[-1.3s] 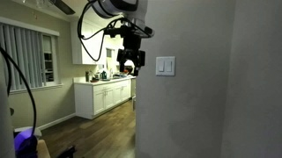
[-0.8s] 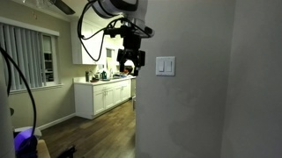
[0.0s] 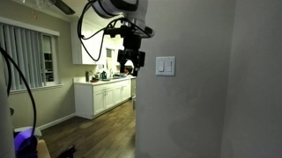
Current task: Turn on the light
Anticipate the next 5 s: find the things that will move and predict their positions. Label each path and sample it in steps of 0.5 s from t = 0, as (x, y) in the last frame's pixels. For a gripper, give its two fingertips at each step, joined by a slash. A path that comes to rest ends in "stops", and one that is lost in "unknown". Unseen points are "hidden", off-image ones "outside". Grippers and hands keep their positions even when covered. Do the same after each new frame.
gripper: (134, 76)/(122, 73) (131, 75)/(127, 72) (142, 69)/(142, 69) (155, 66)/(155, 66) (164, 64)/(164, 64) (170, 63)/(170, 63) (171, 63)/(171, 63) (171, 65)/(171, 65) (171, 65)/(171, 65) (171, 65)/(171, 65) (174, 66)/(174, 66)

